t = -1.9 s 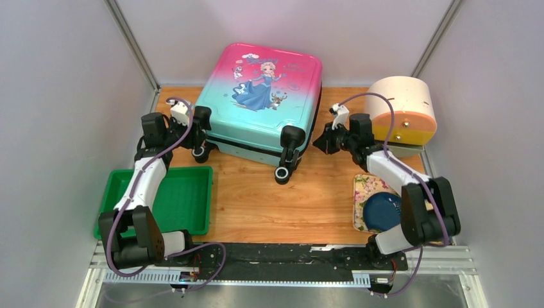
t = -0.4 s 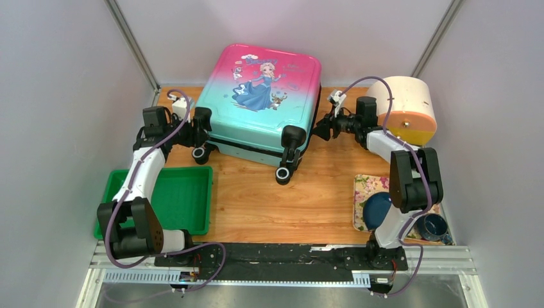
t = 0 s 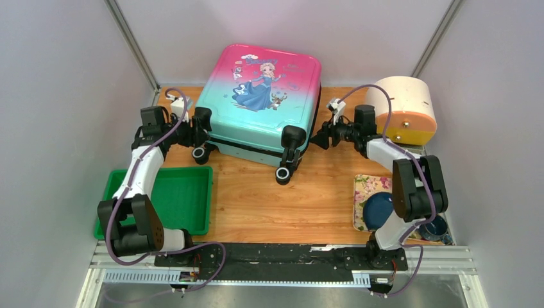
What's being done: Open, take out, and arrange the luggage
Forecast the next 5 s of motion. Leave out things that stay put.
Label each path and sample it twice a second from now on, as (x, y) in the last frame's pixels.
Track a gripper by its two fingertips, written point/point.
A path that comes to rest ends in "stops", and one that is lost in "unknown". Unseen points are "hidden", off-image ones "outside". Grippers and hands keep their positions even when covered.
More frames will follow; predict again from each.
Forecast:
robot's left gripper: (201, 135)/(211, 137) (195, 128)/(205, 131) (193, 125)/(202, 126) (193, 125)/(201, 127) (192, 126)/(201, 130) (190, 131)/(201, 135) (197, 135)/(207, 137) (203, 139)/(214, 139) (210, 141)/(221, 140) (218, 142)/(229, 142) (221, 148)/(231, 148)
robot's right gripper: (309, 140)/(316, 133) (306, 142)/(314, 137) (300, 143)/(307, 136) (302, 139)/(302, 139) (294, 156)/(294, 156) (290, 161)/(291, 161) (301, 135)/(301, 135) (293, 161)/(294, 161) (285, 162)/(285, 162) (257, 160)/(257, 159) (242, 161)/(242, 161)

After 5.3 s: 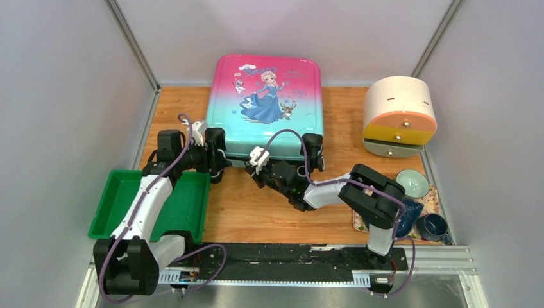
pink and teal suitcase: (266, 112) (265, 112) (264, 112) (264, 112) (264, 112) (264, 112) (267, 108) (270, 104) stops
robot's left gripper: (219, 162)/(230, 163) (210, 159)/(223, 160) (199, 141)/(213, 139) (193, 141)/(207, 138) (194, 153)/(209, 151) (199, 161)/(212, 158) (225, 153)/(231, 153) (215, 150)/(228, 154) (229, 179)/(242, 187) (243, 178)/(256, 186) (252, 154)/(265, 161)
robot's right gripper: (246, 169)/(246, 168) (242, 175)/(251, 164) (279, 174)/(294, 157) (312, 163)/(336, 154) (305, 165)/(328, 159) (303, 164)/(315, 162) (314, 144)/(327, 143) (319, 136)/(332, 135) stops

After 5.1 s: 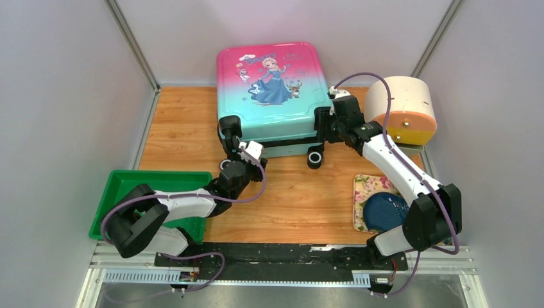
pink and teal suitcase: (273, 101) (273, 101) (273, 101) (273, 102) (276, 103) (281, 103) (286, 104) (289, 107) (288, 109) (288, 109) (271, 110)
robot's left gripper: (252, 154)/(265, 160) (258, 148)/(265, 150) (245, 153)/(245, 153) (227, 153)/(227, 153) (222, 145)/(222, 145) (227, 138)/(227, 138) (228, 129)/(228, 129) (196, 112)/(211, 115) (189, 128)/(205, 127) (190, 134)/(206, 133) (190, 134)/(206, 132)
robot's right gripper: (319, 135)/(331, 134) (318, 135)/(331, 134) (318, 135)/(331, 135) (321, 134)/(333, 134) (330, 132)/(342, 131) (343, 130)/(354, 128) (344, 132)/(356, 129) (338, 139)/(350, 138) (341, 131)/(361, 125) (357, 98)/(364, 97) (333, 130)/(338, 128)

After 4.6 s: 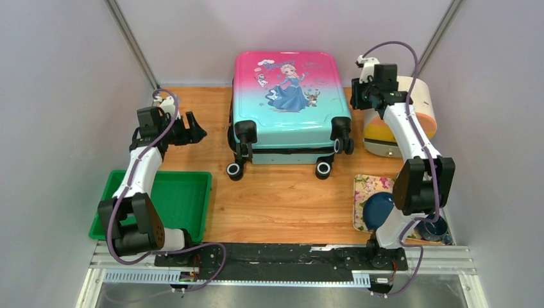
pink and teal suitcase: (288, 109) (267, 110) (266, 110) (271, 109) (274, 108) (266, 110) (259, 111) (260, 113) (265, 114) stops
robot's left gripper: (190, 135)/(206, 133) (189, 128)/(205, 125) (204, 104)/(216, 106) (227, 93)/(235, 99) (179, 94)/(194, 93) (183, 143)/(199, 137) (190, 151)/(203, 144) (199, 142)/(213, 138) (203, 127)/(217, 125) (184, 114)/(200, 113) (178, 155)/(193, 151)
robot's right gripper: (350, 102)/(357, 101) (320, 142)/(325, 140) (324, 159)/(328, 155) (328, 168)/(330, 164) (297, 173)/(299, 168) (274, 167)/(278, 151) (329, 87)/(341, 84) (323, 99)/(329, 98) (325, 127)/(330, 125) (321, 139)/(327, 137) (321, 141)/(328, 138)

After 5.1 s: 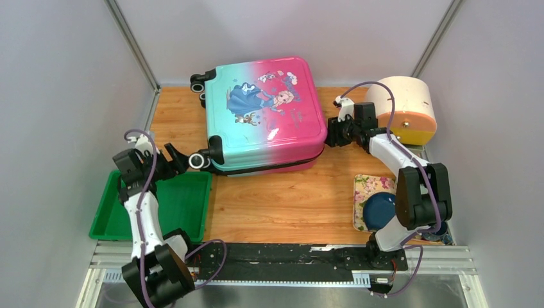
pink and teal suitcase: (263, 117) (258, 117) (254, 117) (252, 117) (252, 117) (254, 116) (255, 114) (254, 114) (253, 113) (253, 112) (253, 108)
green plastic tray: (152, 205) (153, 202) (154, 200) (155, 199) (155, 199) (155, 199) (155, 199) (155, 199) (155, 199) (163, 185) (166, 182)
robot's left gripper: (178, 164)/(193, 159) (198, 177)/(209, 170) (185, 169)/(198, 161) (169, 158)/(187, 150) (176, 155)/(190, 146) (178, 147)/(191, 137) (164, 106)/(177, 95) (167, 92)/(180, 83) (168, 164)/(177, 150) (191, 154)/(197, 141) (183, 116)/(191, 105)
robot's right gripper: (321, 141)/(328, 138) (312, 148)/(319, 145) (313, 147)/(320, 144) (315, 162)/(318, 159) (290, 179)/(293, 174) (279, 172)/(284, 163) (267, 180)/(270, 170) (259, 154)/(265, 142) (288, 159)/(296, 146) (293, 172)/(300, 160) (292, 174)/(298, 161)

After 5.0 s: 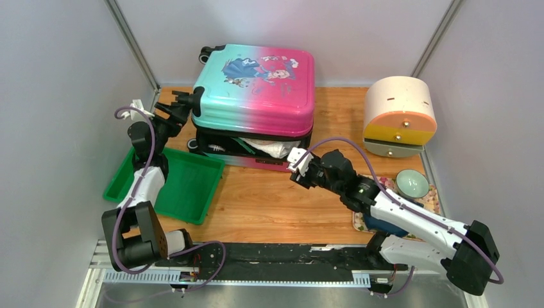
pink and teal suitcase: (253, 108) (253, 106) (254, 97) (259, 89) (262, 85) (264, 87) (263, 88) stops
green plastic tray: (166, 182) (166, 182) (166, 182) (166, 182) (166, 184) (166, 190) (166, 193) stops
robot's left gripper: (183, 115)/(191, 104) (181, 90)/(190, 80) (180, 98)/(194, 92) (185, 124)/(199, 121) (205, 137)/(207, 137) (206, 147)/(206, 147) (205, 152)/(210, 153) (189, 150)/(200, 149) (183, 183)/(196, 186) (190, 197)/(201, 202) (201, 197)/(213, 203)
robot's right gripper: (292, 174)/(298, 161) (271, 137)/(278, 125) (271, 68)/(285, 56) (293, 32)/(313, 20) (298, 24)/(320, 12) (301, 29)/(323, 17) (300, 33)/(322, 21) (301, 47)/(323, 31) (306, 83)/(326, 64) (314, 127)/(331, 110) (315, 131)/(331, 114)

